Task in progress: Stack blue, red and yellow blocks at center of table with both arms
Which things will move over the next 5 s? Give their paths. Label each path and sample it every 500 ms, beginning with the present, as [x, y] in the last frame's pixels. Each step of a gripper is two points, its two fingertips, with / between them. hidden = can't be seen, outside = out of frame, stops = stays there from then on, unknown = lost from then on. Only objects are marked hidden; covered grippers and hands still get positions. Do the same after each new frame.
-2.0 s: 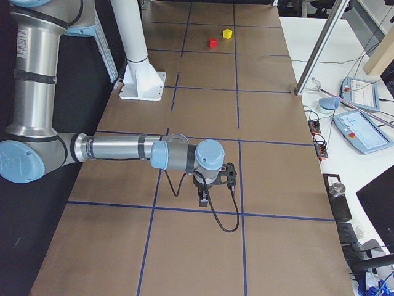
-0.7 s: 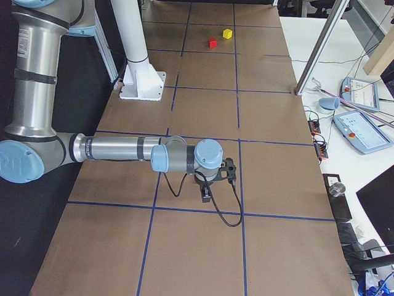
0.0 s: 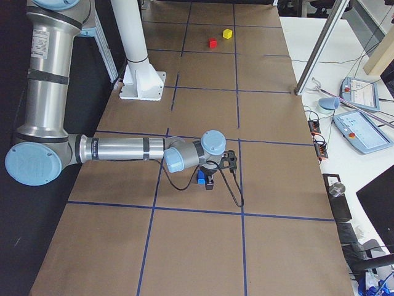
blue block: [202, 177] [202, 177] [202, 177] [202, 174] [204, 166] [208, 133] [212, 99] [213, 86] stops
robot's left gripper: outside outside outside outside outside outside outside outside outside outside [214, 0]/[213, 4]
robot's right gripper: [207, 165]/[208, 183] [204, 165]/[205, 182] [203, 167]/[204, 183] [202, 171]/[204, 183] [206, 146]/[207, 155] [211, 99]/[211, 106] [214, 81]/[214, 87] [214, 83]/[213, 89] [214, 83]/[213, 88] [213, 82]/[212, 88] [218, 70]/[216, 80]

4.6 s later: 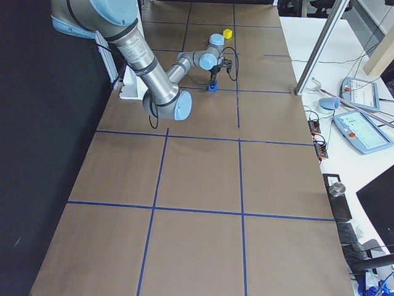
robot's left gripper: outside [214, 2]/[213, 6] [210, 22]/[213, 26] [209, 33]/[211, 38] [208, 36]/[210, 42] [210, 39]/[212, 45] [211, 41]/[212, 45] [218, 46]/[220, 49] [219, 61]/[220, 65] [217, 73]/[218, 78] [214, 76]/[214, 82]
robot's right gripper: [213, 80]/[212, 88] [219, 69]/[217, 80] [215, 74]/[214, 87] [214, 76]/[213, 89] [213, 77]/[212, 89] [212, 76]/[211, 89] [212, 76]/[211, 89] [213, 77]/[211, 90] [214, 85]/[212, 99] [214, 90]/[212, 103] [214, 89]/[212, 103]

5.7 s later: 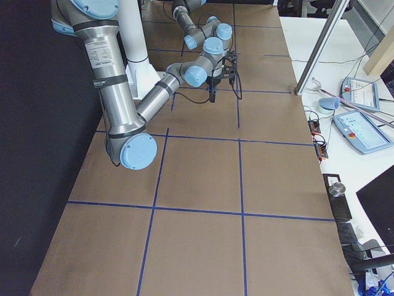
robot's left gripper: [213, 77]/[213, 82] [214, 77]/[213, 82] [214, 77]/[213, 83] [214, 77]/[213, 83] [213, 74]/[212, 83] [216, 59]/[214, 67] [224, 36]/[219, 44] [233, 24]/[226, 30] [233, 25]/[227, 30] [229, 27]/[223, 31] [228, 28]/[223, 32]

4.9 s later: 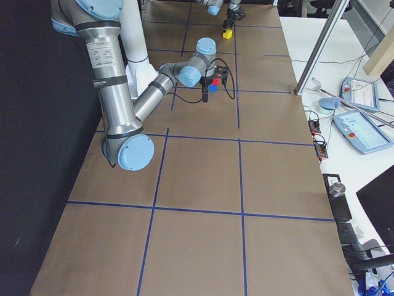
yellow block: [227, 34] [227, 34] [227, 34] [226, 37] [224, 43] [222, 48] hidden hidden hidden [216, 70] [216, 71]
robot's left gripper: [228, 28]/[223, 32] [229, 29]/[223, 33] [228, 31]/[223, 34] [228, 32]/[225, 34] [225, 39]/[224, 41] [214, 53]/[214, 58] [209, 66]/[208, 71] [211, 69]/[210, 74] stops

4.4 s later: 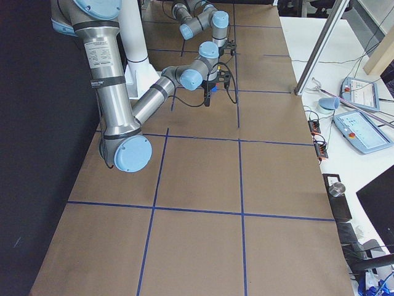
robot's left gripper: [214, 69]/[213, 74] [214, 69]/[213, 75] [214, 69]/[213, 75] [214, 66]/[213, 75] [218, 56]/[217, 63] [217, 37]/[214, 44] [219, 16]/[214, 23] outside/[218, 1] outside outside outside
robot's right gripper: [208, 92]/[207, 105] [208, 92]/[207, 105] [208, 92]/[207, 105] [208, 91]/[207, 105] [208, 90]/[207, 104] [212, 97]/[210, 111] [208, 120]/[209, 136] [202, 154]/[206, 172] [197, 167]/[201, 186] [195, 168]/[198, 188] [192, 177]/[194, 197]

